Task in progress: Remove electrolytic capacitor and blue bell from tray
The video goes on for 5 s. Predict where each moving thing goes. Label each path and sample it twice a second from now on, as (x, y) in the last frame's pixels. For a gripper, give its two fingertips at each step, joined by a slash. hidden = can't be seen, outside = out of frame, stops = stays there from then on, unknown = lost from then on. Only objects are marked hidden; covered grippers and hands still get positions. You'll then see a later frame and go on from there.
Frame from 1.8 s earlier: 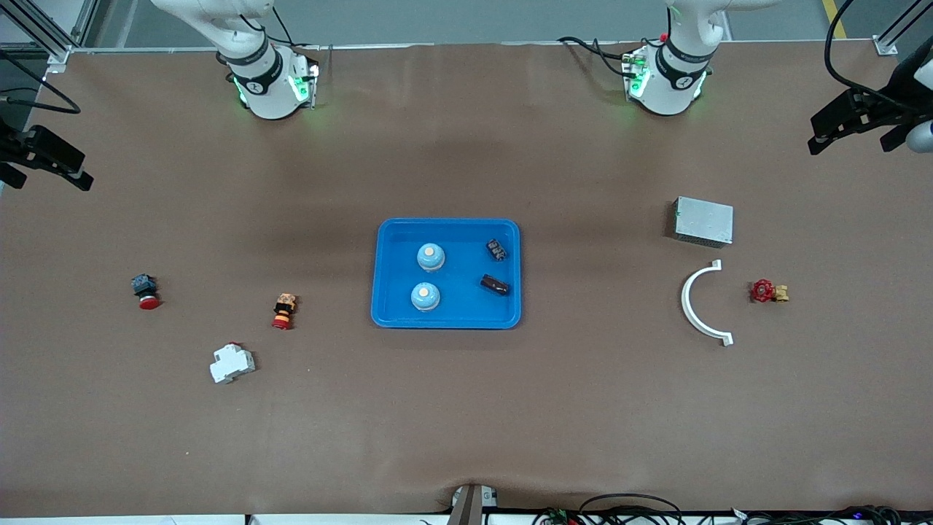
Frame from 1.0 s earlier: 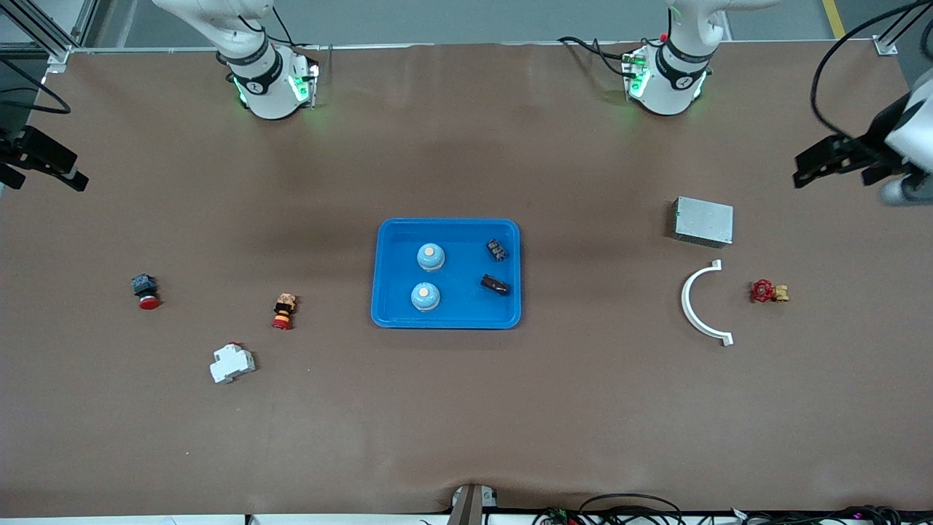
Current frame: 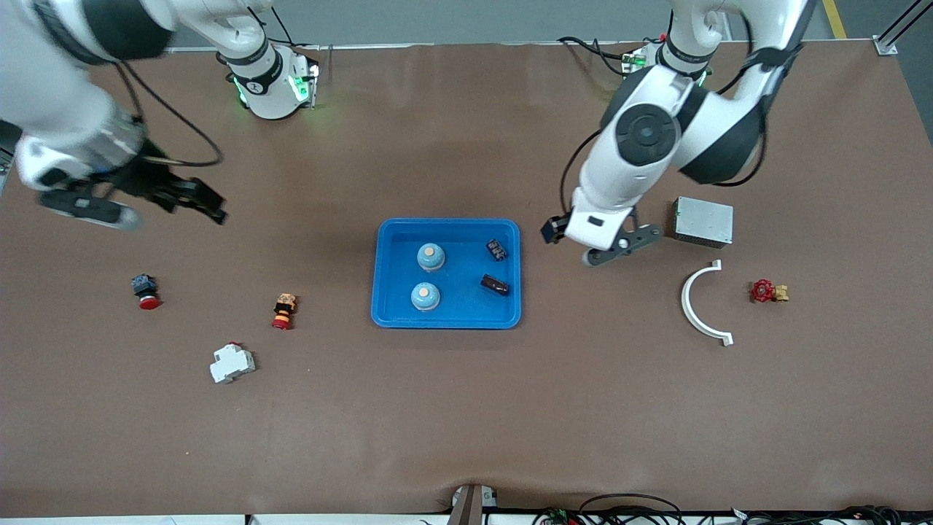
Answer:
light blue bell: (430, 257) (430, 257) (430, 257) (430, 257) (430, 257) (430, 257) (418, 259) (401, 261) (383, 264) (277, 267) (200, 277)
small black capacitor: (496, 249) (496, 249) hidden hidden hidden hidden hidden hidden hidden (666, 314) hidden
robot's left gripper: (555, 239)/(597, 223) (498, 260)/(523, 243) (491, 260)/(507, 246) (486, 250)/(496, 242) (523, 273)/(533, 263) (606, 291)/(617, 280) (666, 297)/(677, 286) (679, 297)/(689, 287) (670, 310)/(680, 300) (660, 320)/(680, 300) (618, 322)/(644, 293)
robot's right gripper: (176, 209)/(221, 219) (314, 207)/(351, 222) (370, 213)/(402, 232) (395, 229)/(426, 249) (410, 246)/(439, 266) (412, 249)/(440, 269) (418, 256)/(438, 270) (411, 259)/(431, 273) (359, 256)/(385, 270) (260, 265)/(291, 273) (188, 278)/(218, 281)

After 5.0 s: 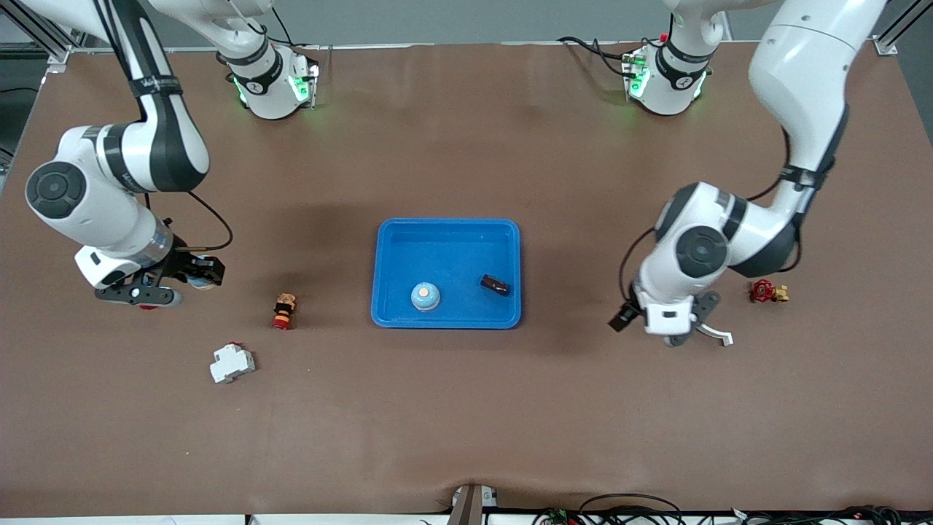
light blue bell: (200, 277) (222, 279) stops
dark brown cylindrical capacitor: (496, 284) (496, 284) (496, 284) hidden hidden hidden hidden hidden hidden (730, 305) (730, 305)
robot's left gripper: (618, 322)/(644, 293) (522, 305)/(545, 273) (483, 299)/(501, 267) (483, 296)/(495, 275) (493, 304)/(498, 294) (582, 308)/(589, 296) (683, 300)/(694, 290) (724, 289)/(734, 281) (735, 304)/(746, 297) (726, 307)/(737, 300) (733, 322)/(768, 302)
robot's right gripper: (188, 278)/(218, 281) (210, 281)/(237, 282) (211, 283)/(236, 284) (213, 286)/(237, 288) (213, 288)/(238, 289) (198, 291)/(234, 293) (170, 278)/(212, 283) (243, 272)/(284, 286) (338, 271)/(375, 290) (382, 281)/(414, 302) (398, 284)/(429, 305)

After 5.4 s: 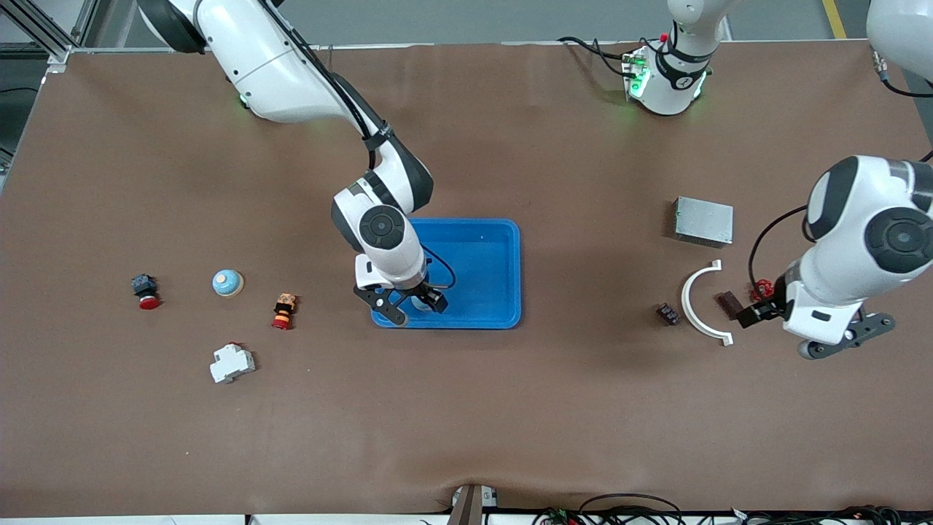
light blue bell: (424, 296) (425, 297) (425, 298) (426, 299) (385, 302) (300, 305) (257, 322) (214, 339) (175, 354) (168, 349) (162, 346)
robot's left gripper: (747, 322)/(792, 302) (771, 323)/(820, 306) (772, 324)/(821, 306) (780, 321)/(829, 303) (766, 303)/(819, 287) (753, 289)/(808, 279) (783, 267)/(844, 260) (776, 230)/(837, 227) (775, 196)/(837, 194) (791, 190)/(855, 190) (784, 186)/(848, 187)
robot's right gripper: (405, 286)/(435, 307) (406, 286)/(436, 306) (417, 289)/(436, 304) (415, 290)/(435, 306) (372, 293)/(399, 307) (286, 298)/(319, 307) (213, 325)/(246, 326) (182, 350)/(213, 345) (160, 360)/(188, 351) (148, 357)/(174, 346) (146, 351)/(172, 340)

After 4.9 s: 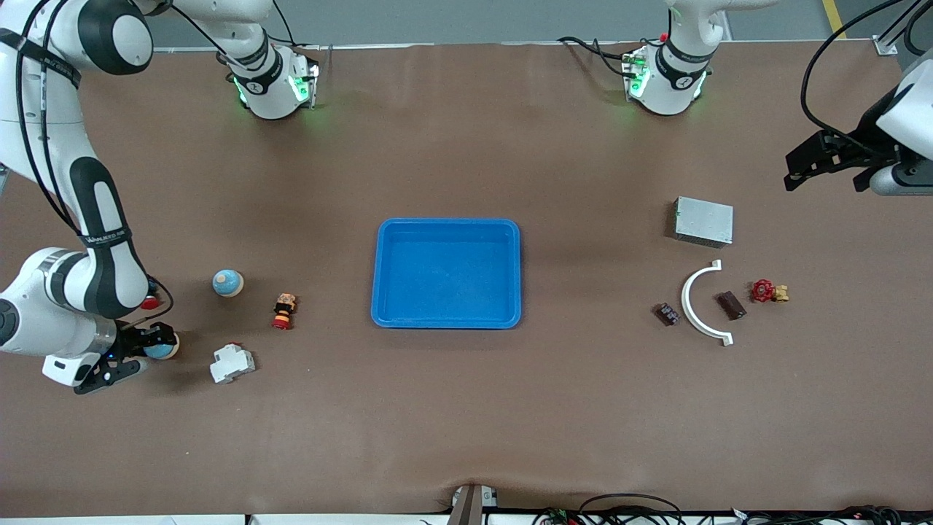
robot's right gripper: (146, 351)/(172, 341) (148, 349)/(172, 339) (133, 353)/(170, 339) (124, 350)/(163, 337) (103, 327)/(146, 321) (111, 293)/(155, 297) (85, 267)/(140, 270) (70, 233)/(128, 235) (68, 220)/(127, 222) (78, 201)/(136, 201) (80, 201)/(138, 201)

